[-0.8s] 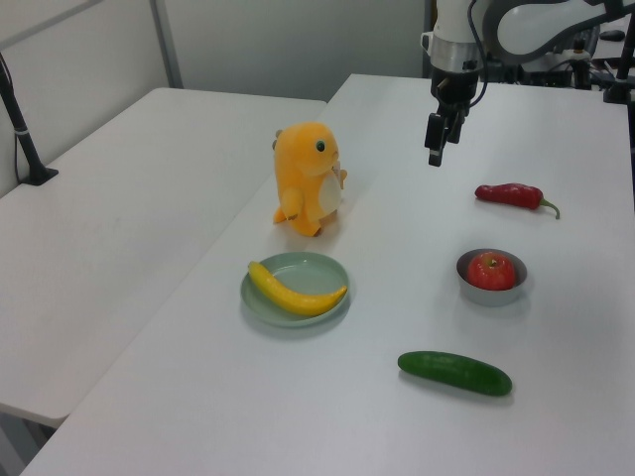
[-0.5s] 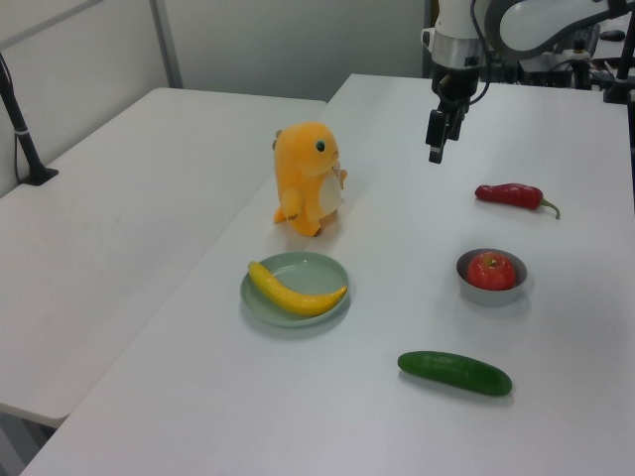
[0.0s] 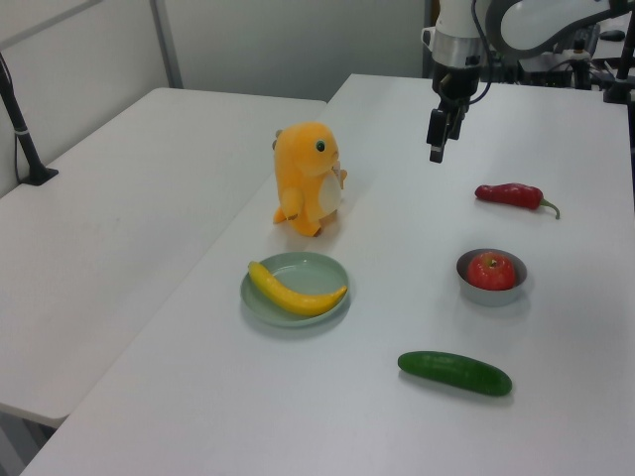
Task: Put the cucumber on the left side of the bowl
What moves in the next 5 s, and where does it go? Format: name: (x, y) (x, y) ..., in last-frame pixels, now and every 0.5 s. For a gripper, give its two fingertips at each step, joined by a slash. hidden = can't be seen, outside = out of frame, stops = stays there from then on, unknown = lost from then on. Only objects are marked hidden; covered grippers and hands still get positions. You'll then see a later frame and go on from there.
green cucumber: (454, 372) (454, 372) (454, 372) (454, 372) (454, 372) (454, 372) (456, 369) (459, 357) (465, 328) (479, 318) (480, 318)
gripper: (452, 139)/(436, 161) (455, 155)/(440, 178) (456, 208)/(437, 234) (462, 284)/(444, 315) (472, 329)/(457, 366) (472, 346)/(461, 386) (464, 365)/(458, 386) (475, 354)/(471, 376) (474, 322)/(468, 343) (489, 310)/(484, 331) (489, 303)/(482, 329)

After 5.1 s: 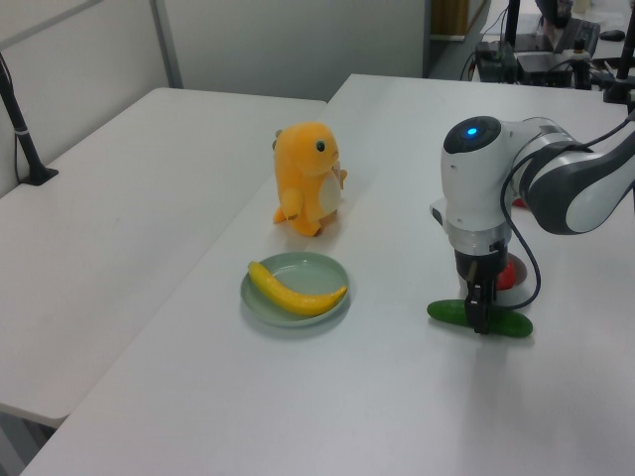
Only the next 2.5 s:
gripper: (489, 299)/(481, 330) (483, 286)/(472, 325) (442, 248)/(426, 282) (427, 175)/(404, 199) (450, 159)/(424, 177) (451, 153)/(427, 171)

